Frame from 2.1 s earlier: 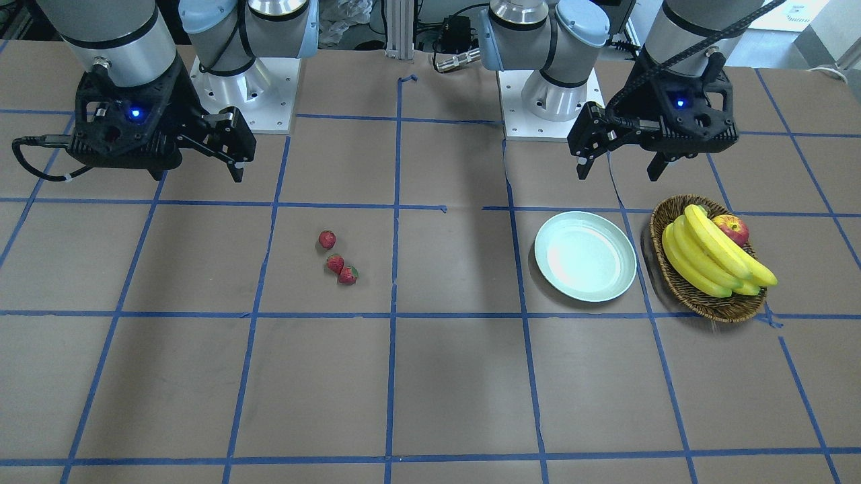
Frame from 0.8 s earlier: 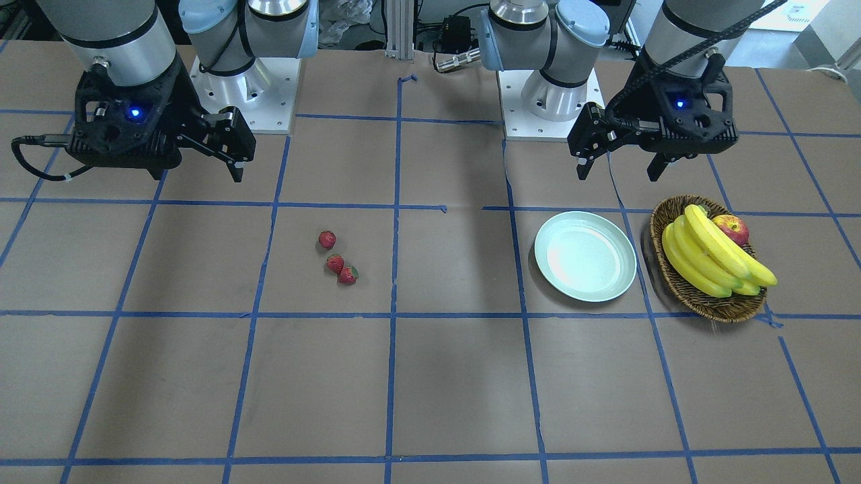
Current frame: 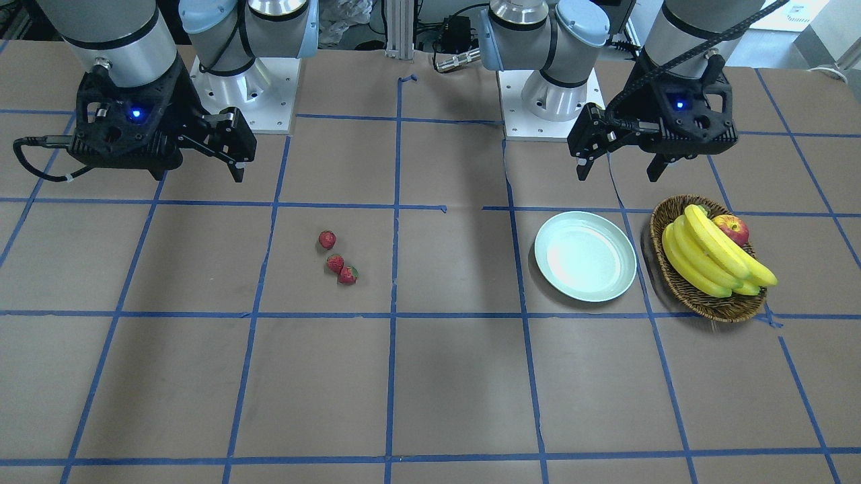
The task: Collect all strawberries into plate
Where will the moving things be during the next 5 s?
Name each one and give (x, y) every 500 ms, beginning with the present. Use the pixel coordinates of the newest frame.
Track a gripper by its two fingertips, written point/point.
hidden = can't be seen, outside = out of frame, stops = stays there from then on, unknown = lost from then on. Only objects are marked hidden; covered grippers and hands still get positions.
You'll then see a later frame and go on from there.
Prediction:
robot's right gripper: (238, 178)/(166, 176) (257, 197)/(190, 196) (309, 226)/(252, 229) (354, 266)/(303, 272) (363, 268)/(318, 284) (375, 264)/(334, 286) (376, 263)/(337, 284) (363, 270)/(344, 280) (359, 271)/(341, 280) (387, 276)/(367, 283) (448, 273)/(428, 279)

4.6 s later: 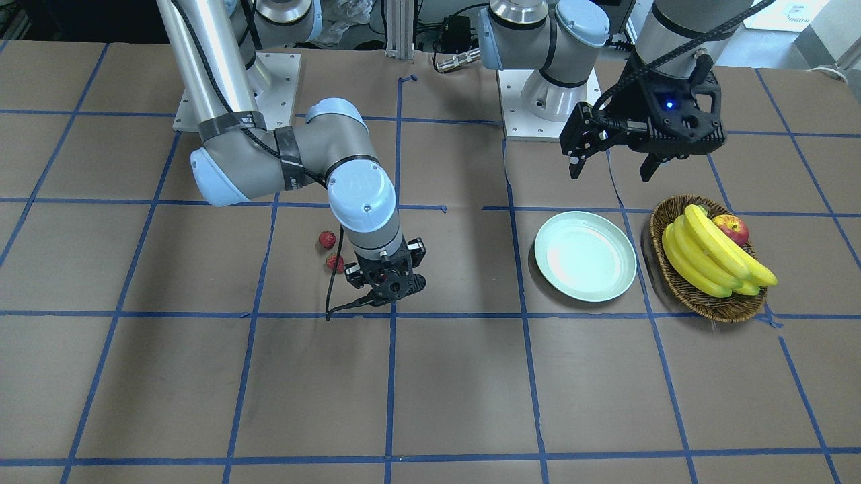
red strawberry: (335, 263) (335, 263) (335, 263) (335, 263) hidden hidden (335, 263) (345, 264) (362, 265) (381, 266) (433, 263)
robot's right gripper: (403, 275)/(383, 282) (458, 274)/(439, 279) (480, 263)/(452, 272) (458, 263)/(412, 276) (394, 264)/(349, 281) (352, 255)/(308, 273) (351, 253)/(310, 269) (343, 260)/(321, 270) (342, 265)/(327, 270) (390, 265)/(375, 270) (446, 265)/(431, 269)

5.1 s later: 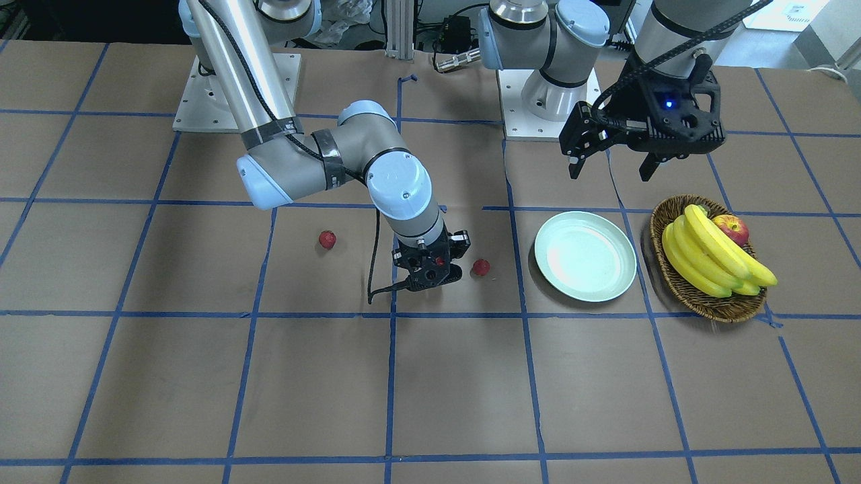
red strawberry: (439, 262) (446, 266) (454, 269) stops
red strawberry: (327, 239) hidden hidden hidden hidden hidden hidden (348, 263) (371, 265) (402, 268) (428, 270)
robot's right gripper: (448, 265)/(433, 269) (460, 260)/(425, 267) (423, 246)/(376, 254) (366, 236)/(321, 249) (354, 232)/(310, 244) (347, 232)/(306, 242) (336, 239)/(318, 244) (348, 253)/(332, 256) (407, 271)/(391, 273) (438, 272)/(421, 274) (450, 263)/(406, 268)

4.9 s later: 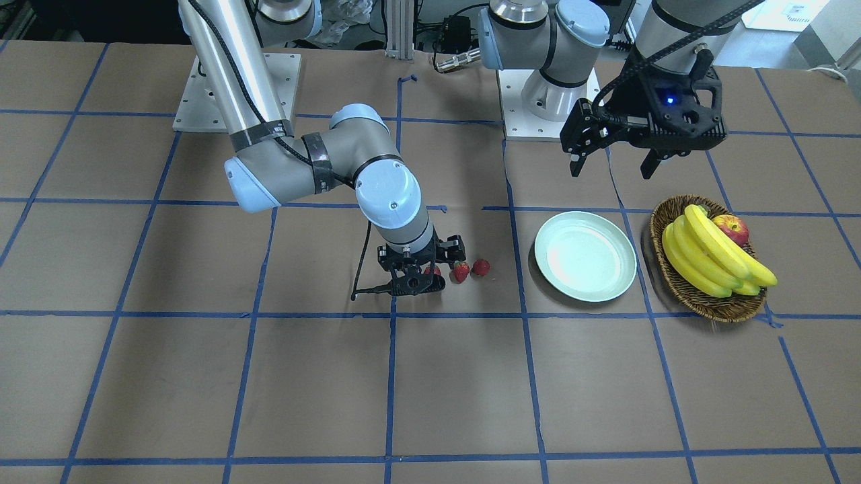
robot's left gripper: (641, 174)/(576, 173) (640, 175)/(576, 174) (639, 176)/(574, 175) (637, 177)/(573, 176) (637, 176)/(573, 175) (636, 177)/(572, 176) (634, 178)/(571, 179) (572, 181)/(516, 185) (540, 204)/(494, 221) (518, 236)/(484, 264) (479, 263)/(448, 292)
robot's right gripper: (448, 265)/(411, 270) (395, 239)/(344, 244) (302, 182)/(239, 183) (247, 152)/(174, 153) (228, 181)/(148, 182) (233, 186)/(157, 186) (238, 182)/(163, 181) stops

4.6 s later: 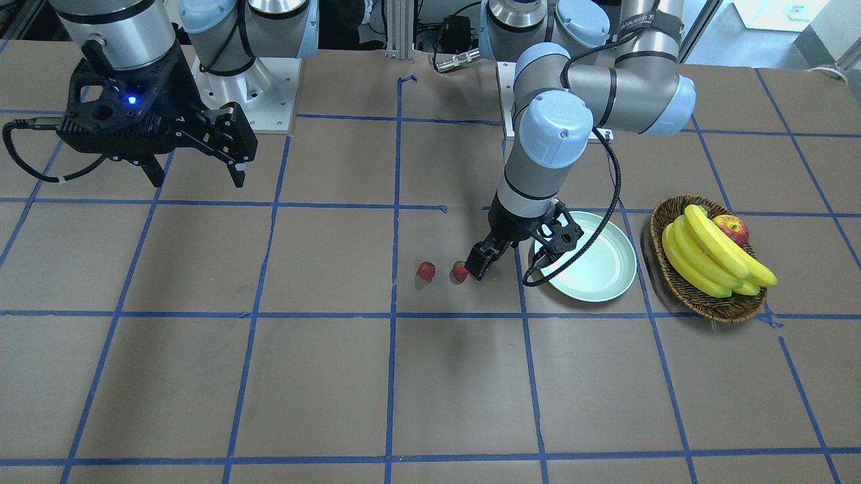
red strawberry: (426, 272) (426, 272) (426, 272) (426, 272) (427, 270) (428, 267) (450, 266) (504, 264) (534, 260) (554, 255) (570, 251)
robot's left gripper: (510, 245)/(478, 274) (469, 267)/(438, 296) (445, 264)/(414, 292) (440, 261)/(411, 288) (436, 263)/(417, 282) (432, 267)/(420, 278) (441, 262)/(430, 272) (500, 262)/(488, 272) (559, 251)/(546, 260) (586, 241)/(566, 254) (579, 243)/(542, 264)

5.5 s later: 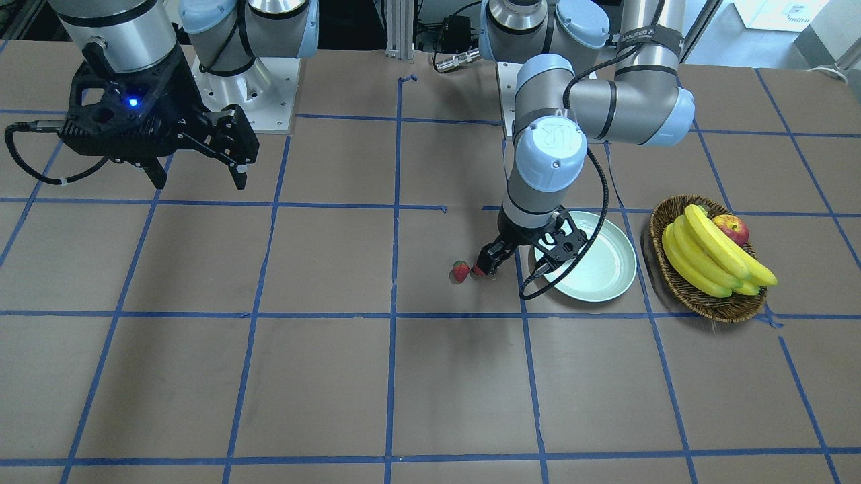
red strawberry: (460, 272) (460, 272) hidden hidden (460, 272) (467, 269) (480, 263) (493, 257) (513, 256) (541, 259) (569, 263)
robot's left gripper: (526, 240)/(493, 269) (481, 243)/(454, 277) (473, 254)/(451, 290) (471, 254)/(452, 289) (470, 257)/(454, 285) (467, 262)/(457, 280) (466, 264)/(458, 278) (479, 252)/(468, 265) (529, 251)/(517, 263) (585, 252)/(573, 263) (603, 250)/(589, 262)

